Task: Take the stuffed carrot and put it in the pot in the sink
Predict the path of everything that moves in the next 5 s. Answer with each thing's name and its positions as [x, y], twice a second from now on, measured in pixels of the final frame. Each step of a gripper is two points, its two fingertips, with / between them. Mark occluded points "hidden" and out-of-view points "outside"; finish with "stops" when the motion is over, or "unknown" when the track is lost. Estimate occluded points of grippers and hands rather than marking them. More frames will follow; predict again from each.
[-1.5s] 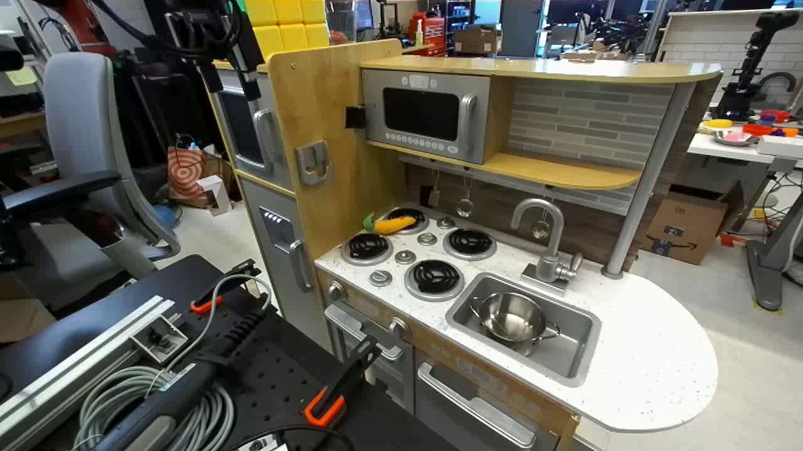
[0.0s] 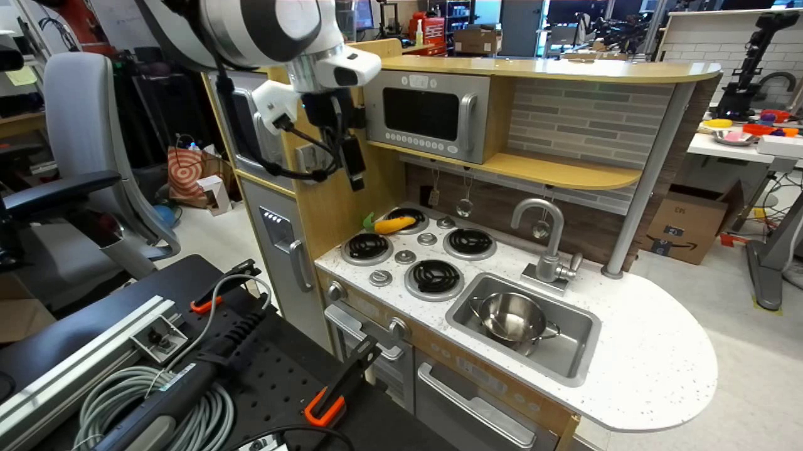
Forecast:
gripper: [358, 187]/[342, 167] [370, 187]/[358, 164] [371, 186]/[359, 164] [374, 203]/[364, 180] [383, 229]/[375, 203] [390, 238]/[381, 213] [405, 231]/[396, 206] [409, 231]/[401, 207] [408, 225]/[404, 213] [409, 227]/[404, 211] [420, 237]/[410, 211]

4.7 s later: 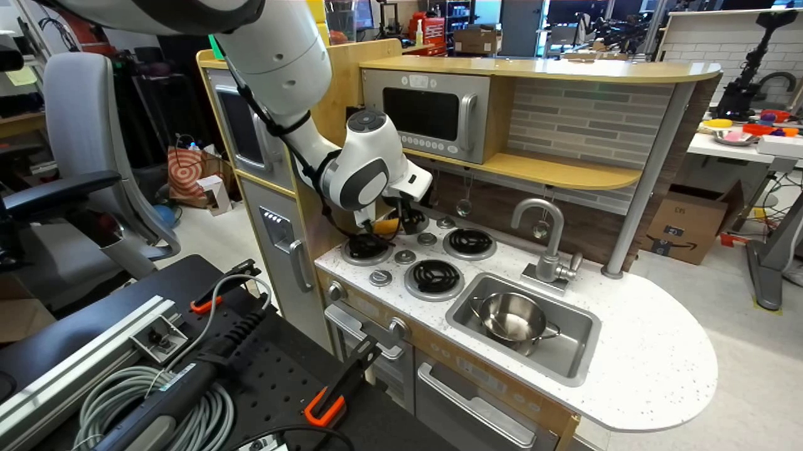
orange stuffed carrot: [389, 224] [389, 224] [389, 224] [389, 224] [389, 224] [394, 220] [416, 216] [457, 219] [469, 248] [482, 275] [494, 303]
gripper: [413, 231]/[405, 208] [422, 241]/[409, 216] [409, 233]/[388, 212] [402, 224]/[385, 209] [397, 223]/[393, 220] [397, 219]/[397, 219] [418, 197]/[418, 197] [462, 212]/[462, 212] [474, 240]/[474, 240] [501, 256]/[501, 256] [519, 269]/[519, 268]

